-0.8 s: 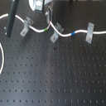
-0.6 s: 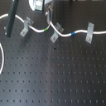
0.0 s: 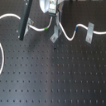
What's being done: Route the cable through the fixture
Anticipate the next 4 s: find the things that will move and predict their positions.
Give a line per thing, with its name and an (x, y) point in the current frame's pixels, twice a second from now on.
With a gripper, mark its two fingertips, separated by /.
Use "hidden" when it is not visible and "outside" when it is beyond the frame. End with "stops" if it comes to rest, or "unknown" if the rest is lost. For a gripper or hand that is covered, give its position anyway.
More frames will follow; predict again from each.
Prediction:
white cable with colored bands: (50, 25) (48, 24) (47, 23) (47, 23) (47, 23) (47, 23) (47, 24) (47, 24) (47, 25)
robot gripper: (58, 24)/(60, 23) (56, 22)/(58, 21) (53, 21)/(55, 19) (53, 21)/(55, 19) (55, 21)/(57, 20) (54, 21)/(56, 20) (53, 19)/(55, 17) (53, 18)/(55, 17) (52, 24)/(55, 22)

